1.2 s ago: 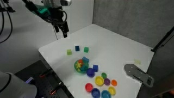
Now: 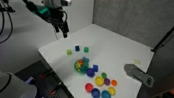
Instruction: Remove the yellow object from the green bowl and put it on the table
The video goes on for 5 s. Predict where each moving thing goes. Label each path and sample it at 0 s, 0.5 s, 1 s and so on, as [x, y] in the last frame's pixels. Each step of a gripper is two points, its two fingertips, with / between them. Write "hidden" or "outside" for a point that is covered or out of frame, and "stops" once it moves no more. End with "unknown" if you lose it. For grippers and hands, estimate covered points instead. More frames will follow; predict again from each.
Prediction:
yellow star toy: [79, 65] [79, 65] [79, 65] [79, 65] [79, 65] [79, 65] [79, 66] [79, 66] [79, 65] [77, 62] [73, 59]
gripper: [65, 38]/[58, 33] [71, 42]/[65, 37] [78, 51]/[72, 46] [81, 61]/[75, 56] [81, 66]/[75, 61] [81, 66]/[75, 61] [82, 68]/[76, 63] [80, 67]/[77, 65] [79, 65]/[78, 64] [77, 58]/[76, 57] [74, 49]/[72, 47]

